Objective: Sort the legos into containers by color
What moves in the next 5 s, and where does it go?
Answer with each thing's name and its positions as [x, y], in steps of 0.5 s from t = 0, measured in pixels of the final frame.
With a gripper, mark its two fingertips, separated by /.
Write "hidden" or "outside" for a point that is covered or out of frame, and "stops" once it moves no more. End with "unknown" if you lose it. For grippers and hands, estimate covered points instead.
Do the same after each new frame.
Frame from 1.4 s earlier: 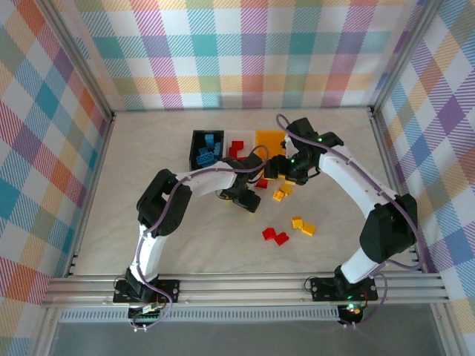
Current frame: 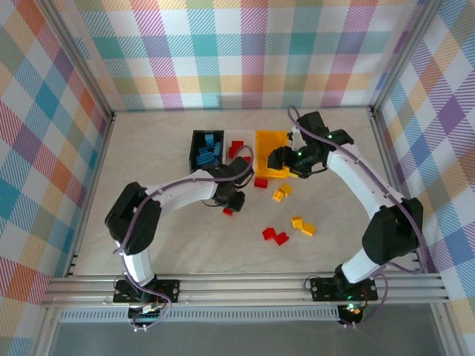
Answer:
red lego brick: [228, 211] [221, 195] [215, 178] [209, 161] [216, 161] [224, 161] [232, 162] stops
robot's left gripper: [230, 203]/[237, 206] [220, 193]/[228, 196] [208, 162]/[216, 163] [208, 155]/[215, 156] [227, 145]/[234, 146] [231, 148]/[246, 149] [216, 153]/[235, 154] [188, 178]/[209, 177] [184, 183]/[205, 182] [180, 189]/[203, 187] [179, 191]/[202, 189]
robot's right gripper: [270, 167]/[286, 173] [264, 168]/[280, 174] [258, 175]/[274, 180] [255, 179]/[271, 184] [259, 189]/[276, 192] [264, 228]/[282, 227] [263, 236]/[281, 232] [260, 232]/[276, 228] [261, 234]/[277, 229] stops

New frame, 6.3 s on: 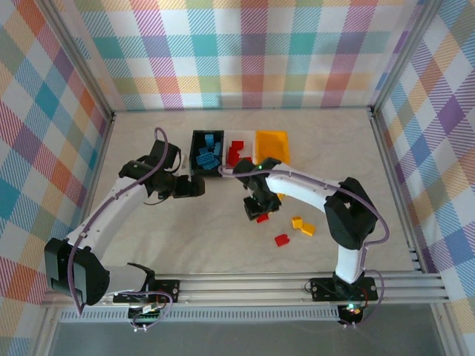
red lego brick: [262, 217] [244, 159] [242, 155] [244, 159] stops
red lego brick: [282, 240] [282, 240] [282, 240] [282, 240] [282, 240] [282, 240] [282, 240] [282, 239] [284, 237] [267, 208] [251, 179]
robot's left gripper: [177, 192]/[200, 190] [175, 194]/[198, 192] [174, 200]/[198, 197] [178, 199]/[202, 197] [184, 210]/[206, 205] [186, 211]/[207, 205] [185, 212]/[207, 206] stops
robot's right gripper: [256, 217]/[267, 213] [236, 153]/[248, 150] [236, 151]/[248, 149] [237, 153]/[253, 151] [270, 221]/[290, 217] [271, 240]/[290, 236] [273, 241]/[290, 237] [275, 241]/[289, 237] [277, 237]/[289, 233] [250, 193]/[262, 191] [230, 156]/[241, 154]

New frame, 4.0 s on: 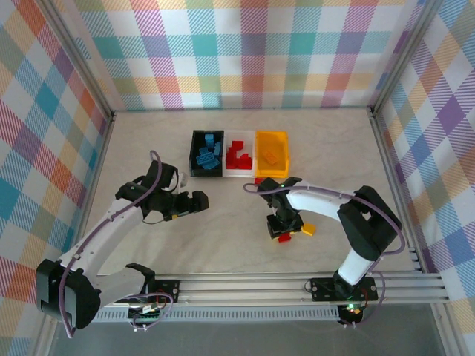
red lego brick: [284, 237] [267, 208] [251, 179] [234, 151] stops
red lego brick: [260, 182] [260, 182] [260, 182] [260, 182] [260, 182] [260, 182] [260, 183] [262, 184] [255, 163] [248, 153] [243, 149]
robot's right gripper: [277, 236]/[289, 233] [249, 193]/[261, 190] [230, 156]/[242, 154] [239, 162]/[256, 159] [248, 188]/[269, 185] [250, 186]/[271, 183] [253, 181]/[268, 179] [255, 181]/[267, 180] [250, 162]/[262, 161] [236, 143]/[248, 143] [233, 139]/[249, 139]

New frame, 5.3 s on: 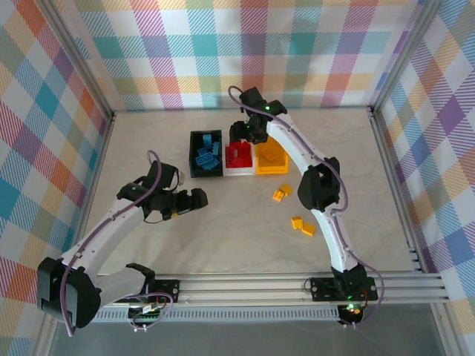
yellow lego brick: [297, 222] [297, 222] [297, 222] [296, 221] [295, 221] [297, 220] [297, 220] [295, 215] [283, 193] [266, 190] [266, 190]
robot's left gripper: [182, 211]/[205, 203] [194, 212]/[216, 208] [207, 220]/[230, 219] [203, 220]/[227, 219] [202, 220]/[226, 219] [201, 220]/[226, 219] [200, 221]/[226, 219] [200, 221]/[226, 219] [196, 215]/[222, 213] [195, 219]/[220, 216] [199, 219]/[225, 217]
robot's right gripper: [235, 139]/[252, 139] [267, 184]/[288, 184] [286, 223]/[307, 224] [284, 218]/[302, 219] [285, 218]/[301, 218] [291, 216]/[302, 216] [290, 218]/[303, 218] [291, 216]/[300, 216] [277, 181]/[287, 181] [270, 161]/[281, 161] [267, 188]/[281, 187]

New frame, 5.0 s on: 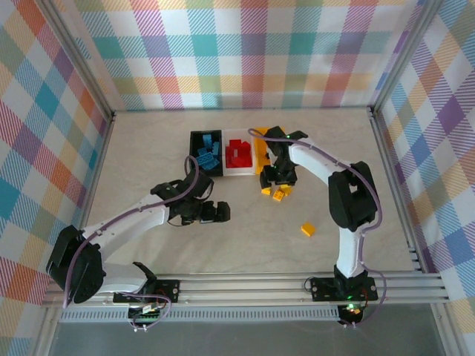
yellow lego brick: [266, 190] [266, 190] [266, 190] [266, 190] [267, 191] [268, 190] [268, 190] [269, 189] [271, 183] [271, 157] [271, 150]
robot's left gripper: [199, 219]/[225, 217] [195, 218]/[220, 216] [190, 221]/[216, 217] [189, 223]/[214, 220] [187, 223]/[212, 220] [187, 224]/[212, 220] [185, 225]/[210, 222] stops
robot's right gripper: [267, 188]/[281, 187] [258, 186]/[273, 184] [259, 187]/[273, 185] [261, 192]/[273, 190] [263, 192]/[272, 190] [262, 178]/[273, 177] [264, 191]/[277, 188] [266, 191]/[275, 189] [268, 187]/[275, 186] [264, 147]/[271, 146] [268, 150]/[275, 150]

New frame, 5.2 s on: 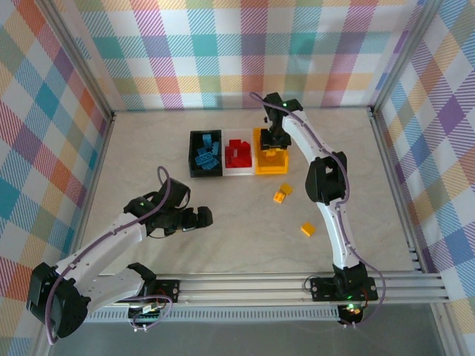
yellow lego brick: [308, 229] [308, 229] [308, 229] [308, 229] [308, 229] [306, 230] [304, 232] [297, 210] [282, 171] [265, 156] [263, 161]
robot's left gripper: [182, 227]/[208, 220] [183, 226]/[208, 221] [191, 222]/[216, 218] [197, 222]/[221, 220] [194, 222]/[218, 220] [192, 226]/[216, 224] [193, 226]/[217, 223] [193, 227]/[217, 224] [193, 228]/[217, 225] [189, 230]/[214, 226] [195, 221]/[220, 218]
robot's right gripper: [266, 150]/[276, 150] [264, 148]/[279, 147] [286, 189]/[307, 190] [295, 225]/[316, 227] [291, 224]/[312, 225] [293, 227]/[310, 228] [296, 230]/[308, 231] [298, 226]/[307, 227] [276, 164]/[284, 165] [259, 149]/[269, 149] [272, 162]/[290, 163]

